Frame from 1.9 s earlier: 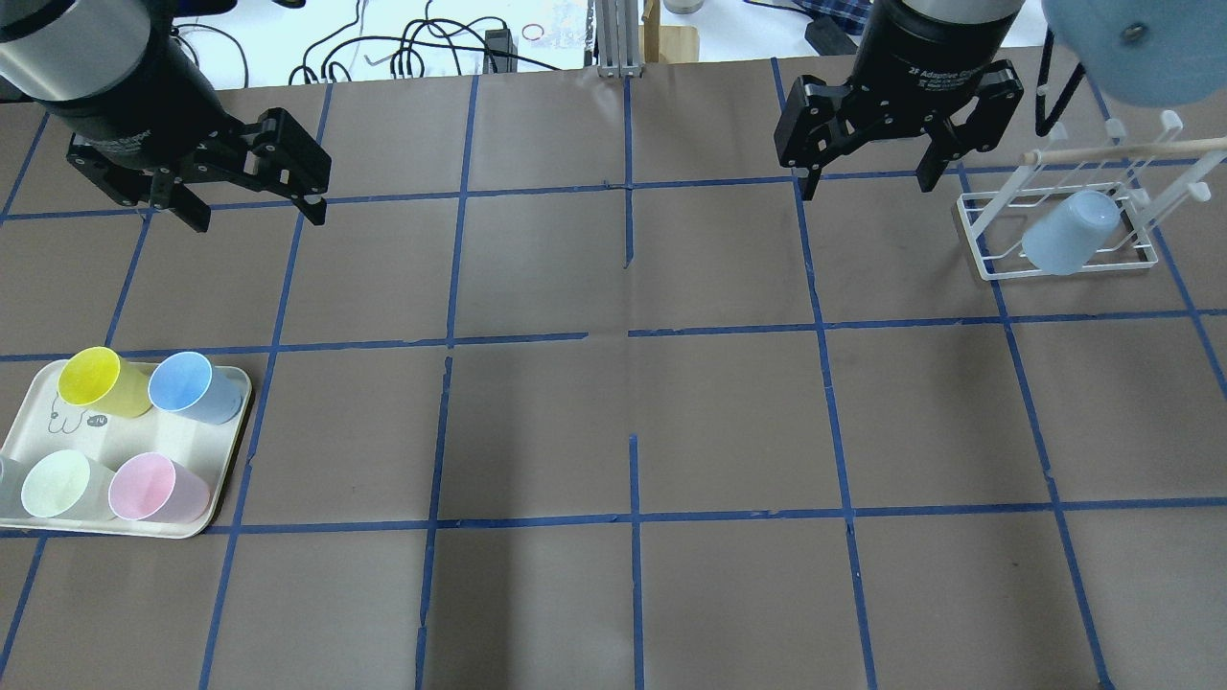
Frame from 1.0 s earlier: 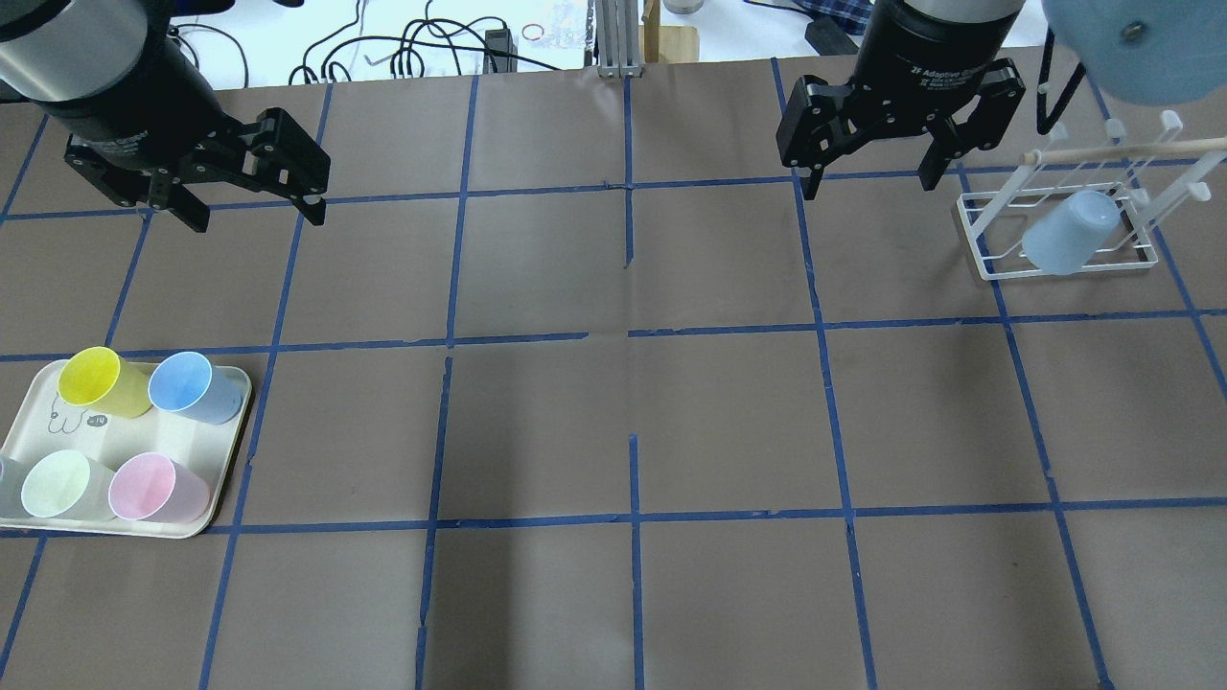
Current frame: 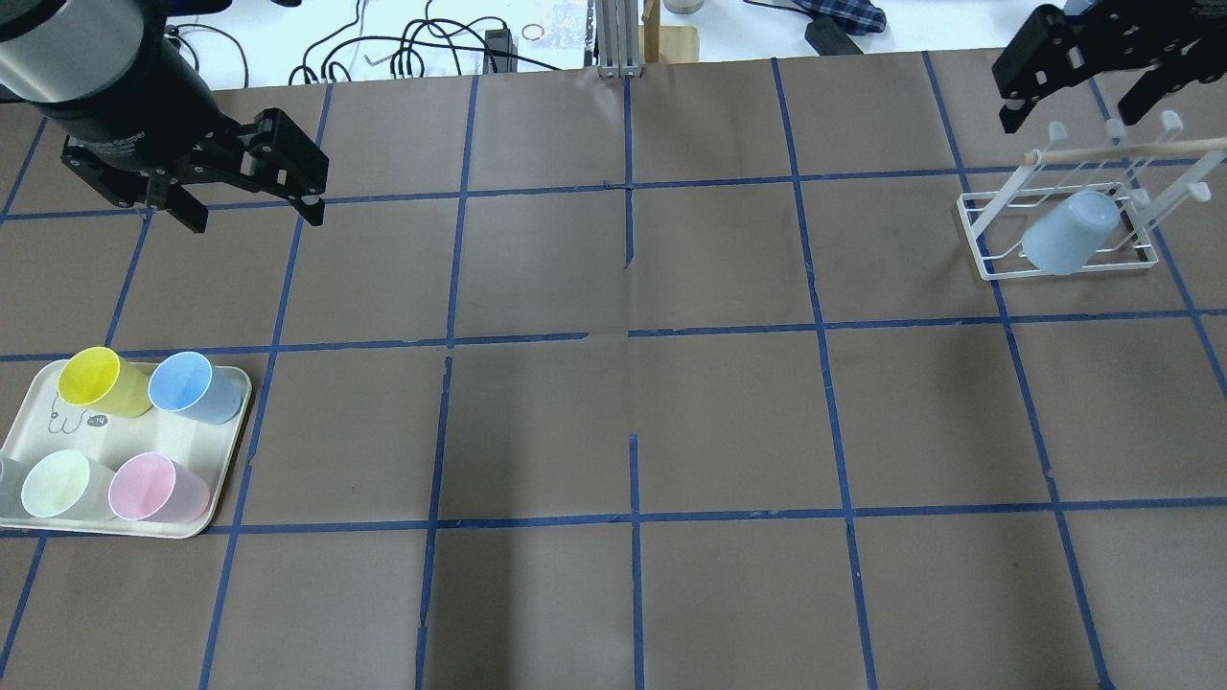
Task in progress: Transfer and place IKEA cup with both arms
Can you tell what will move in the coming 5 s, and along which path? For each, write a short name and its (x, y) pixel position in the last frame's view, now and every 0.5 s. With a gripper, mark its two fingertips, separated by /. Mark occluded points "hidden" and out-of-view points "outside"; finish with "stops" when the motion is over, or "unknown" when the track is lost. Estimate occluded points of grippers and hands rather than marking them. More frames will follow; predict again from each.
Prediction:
robot's right gripper: (1006, 124)/(1117, 117) (1085, 113)/(1186, 105) (1072, 147)/(1157, 137) (1059, 197)/(1132, 187) (1063, 210)/(1135, 201) (1064, 221)/(1135, 214) (1060, 221)/(1131, 214) (1054, 226)/(1124, 220) (1050, 233)/(1114, 227) (1054, 232)/(1105, 228) (1054, 219)/(1107, 214)

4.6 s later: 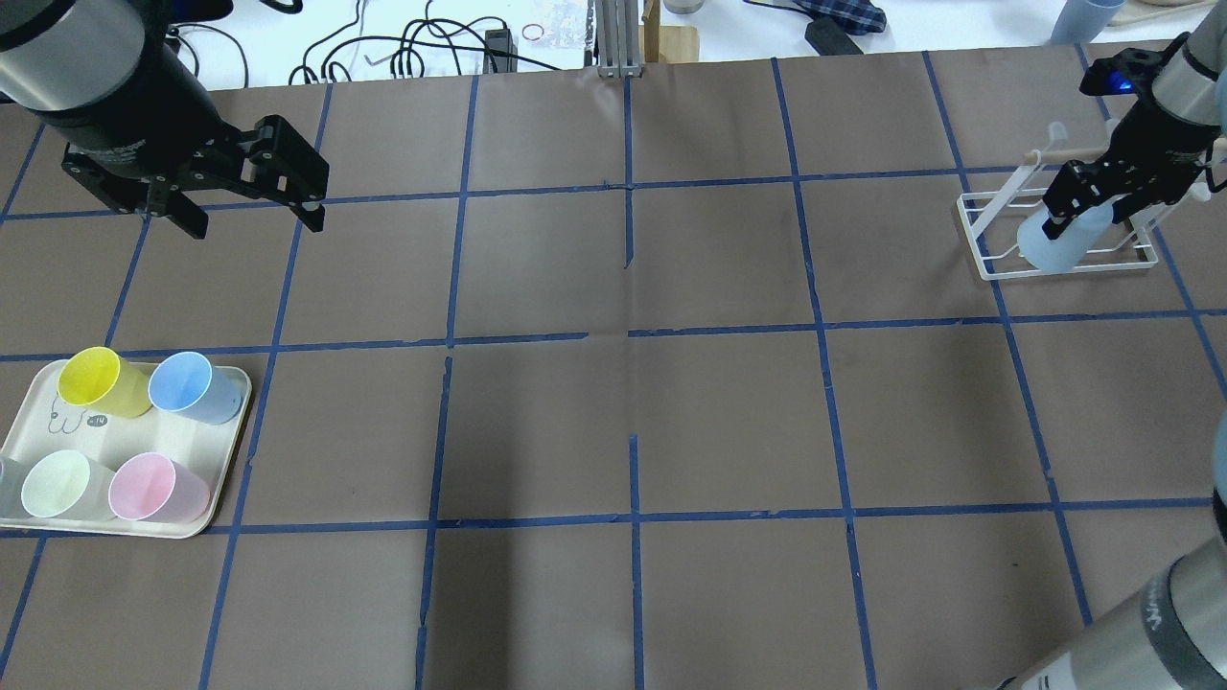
light blue cup: (1064, 230) (1074, 215) (1085, 201) (1012, 200) (913, 190) (821, 157) (733, 131) (688, 122) (653, 145) stops
robot's left gripper: (210, 229)/(316, 222) (210, 229)/(316, 222) (209, 229)/(316, 222) (209, 229)/(316, 222) (221, 231)/(326, 223) (330, 268)/(414, 242) (481, 285)/(520, 224) (543, 251)/(532, 166) (593, 236)/(570, 144) (618, 244)/(596, 151) (627, 239)/(606, 151)
robot's right gripper: (1053, 231)/(1104, 226) (1057, 216)/(1111, 211) (1082, 196)/(1140, 190) (1003, 195)/(1050, 204) (910, 174)/(937, 211) (827, 128)/(839, 186) (738, 101)/(750, 165) (696, 89)/(710, 159) (659, 116)/(677, 186) (651, 121)/(669, 190) (651, 122)/(669, 190)

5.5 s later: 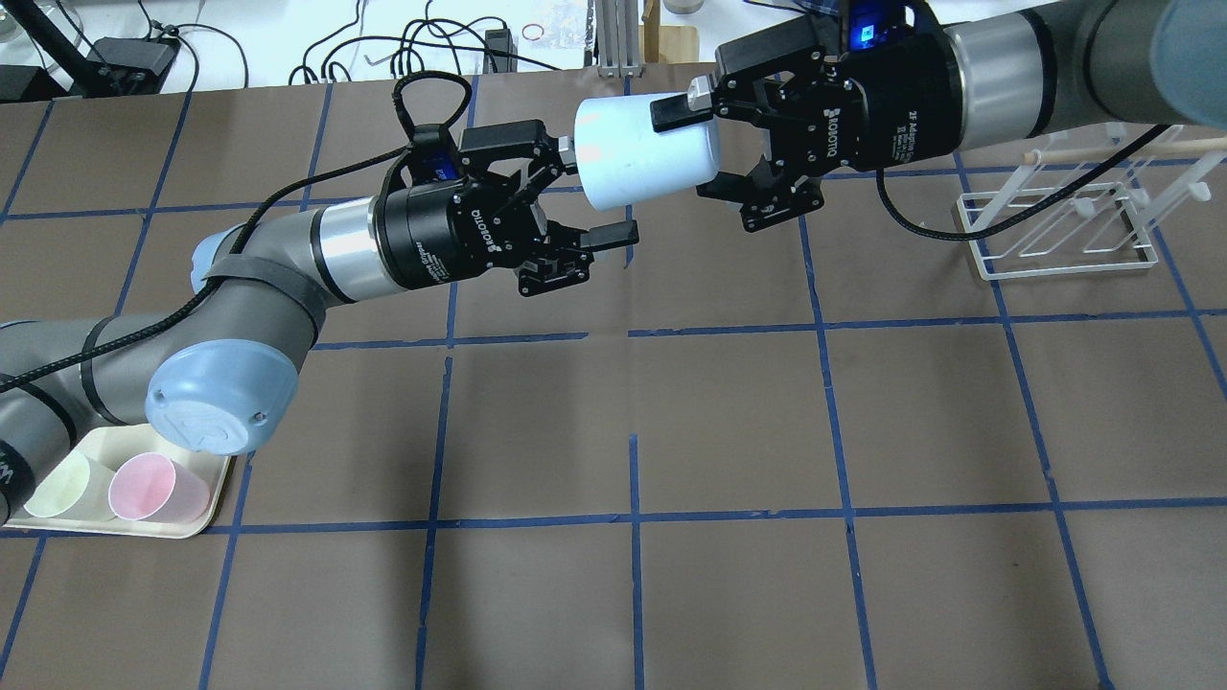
light blue cup: (646, 150) (647, 149) (646, 144) (641, 140) (638, 140) (608, 139) (508, 150) (378, 226) (249, 302) (131, 348) (30, 352)
robot's left gripper: (640, 228)/(620, 149) (647, 202)/(641, 175) (646, 189)/(644, 183) (646, 188)/(644, 183) (642, 187)/(641, 182) (621, 180)/(620, 175) (515, 186)/(514, 182) (417, 295)/(419, 292) (254, 361)/(257, 360) (47, 364)/(52, 364) outside
robot's right gripper: (651, 122)/(669, 190) (651, 122)/(669, 190) (656, 116)/(679, 201) (659, 111)/(684, 202) (663, 93)/(688, 190) (681, 129)/(716, 215) (716, 200)/(769, 259) (817, 265)/(896, 286) (889, 252)/(992, 257) (846, 200)/(950, 201) (843, 169)/(946, 170)

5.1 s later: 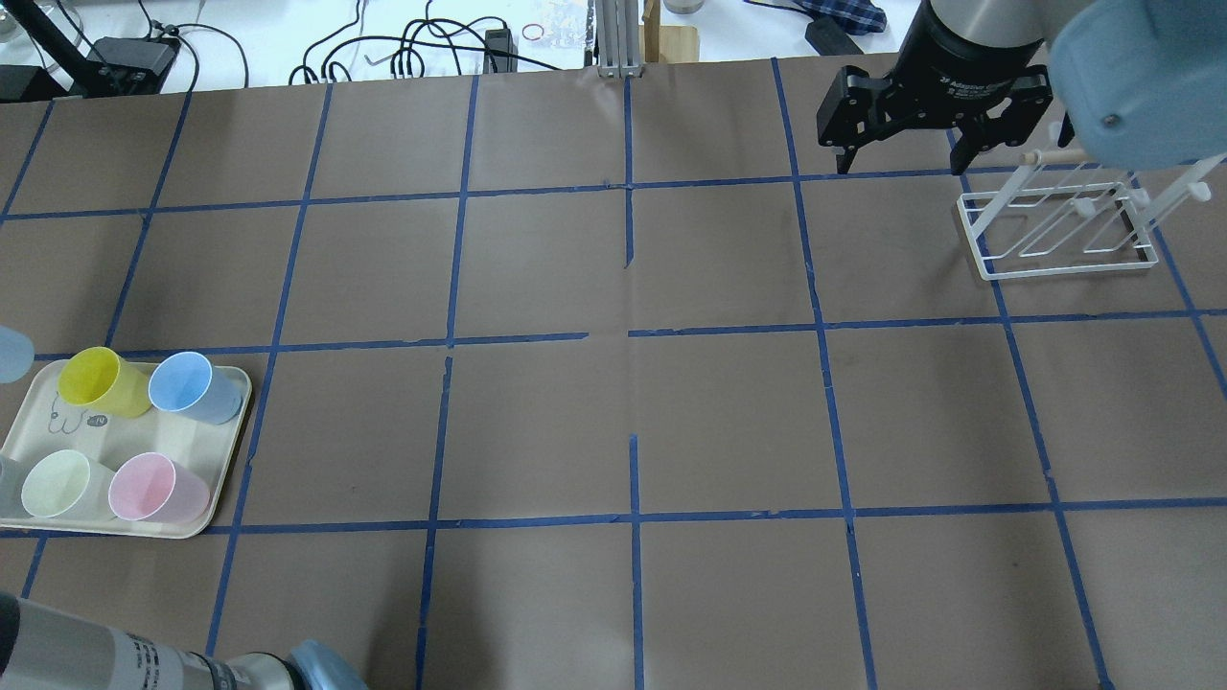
light blue cup: (4, 353) (6, 388) (14, 393) (19, 393) (23, 392) stops
robot's left gripper: outside outside outside outside outside outside/(3, 396) outside outside (58, 250)/(108, 250) (196, 233)/(265, 232) (277, 233)/(359, 232)

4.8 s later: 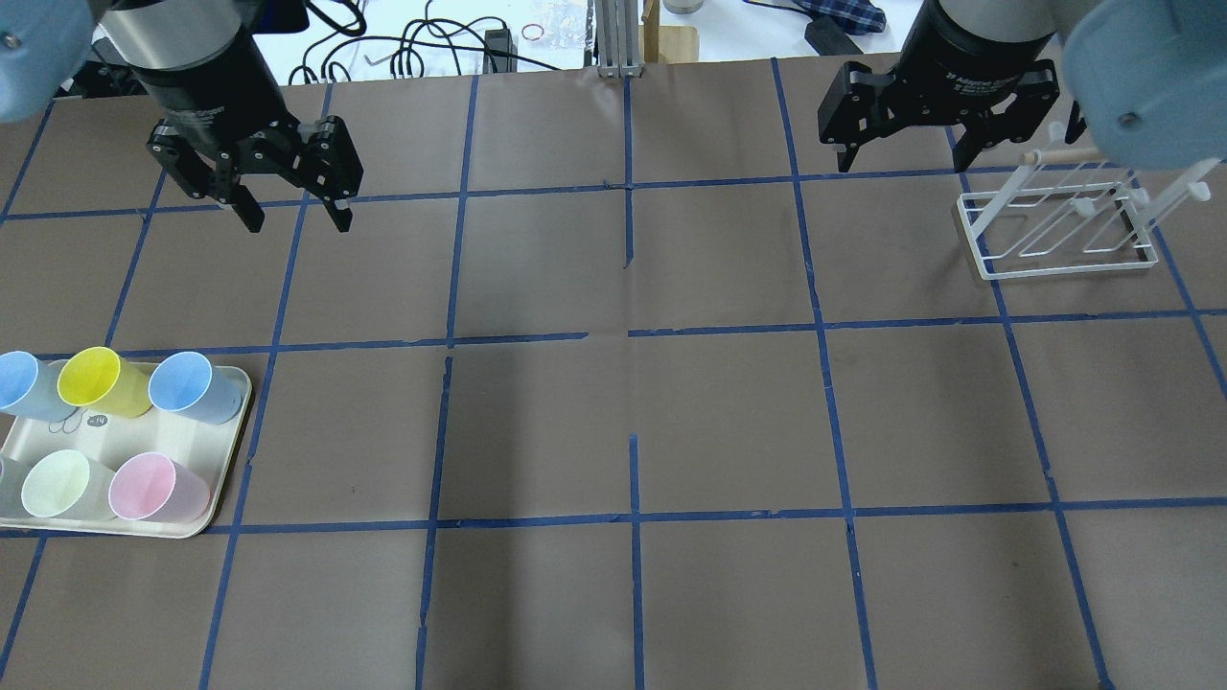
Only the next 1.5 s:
robot's left gripper: (262, 228)/(341, 227) (278, 240)/(368, 239) (239, 244)/(340, 237) (219, 247)/(322, 237)

